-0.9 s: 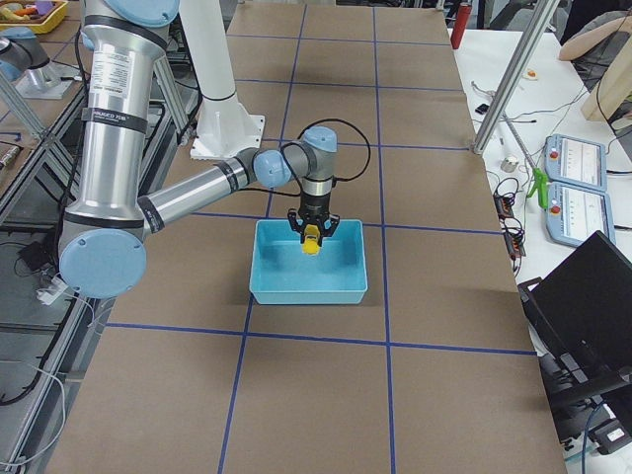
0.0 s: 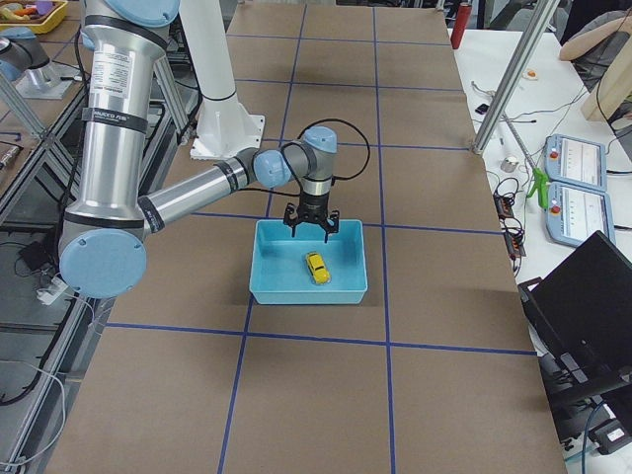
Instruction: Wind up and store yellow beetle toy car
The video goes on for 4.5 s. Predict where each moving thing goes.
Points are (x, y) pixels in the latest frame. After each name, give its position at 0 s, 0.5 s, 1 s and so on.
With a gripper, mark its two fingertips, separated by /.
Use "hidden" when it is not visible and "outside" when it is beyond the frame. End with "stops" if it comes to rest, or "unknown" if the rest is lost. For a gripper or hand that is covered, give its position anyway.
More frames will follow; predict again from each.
robot's left gripper: outside/(358, 6) outside/(358, 6) outside/(358, 6) outside/(357, 4) outside/(353, 2) outside/(349, 4) stops
robot's right gripper: (295, 237)/(325, 242) (301, 236)/(330, 242) (322, 236)/(345, 252) (334, 256)/(341, 284) (330, 293)/(327, 328) (329, 300)/(327, 336) (326, 305)/(327, 340) stops

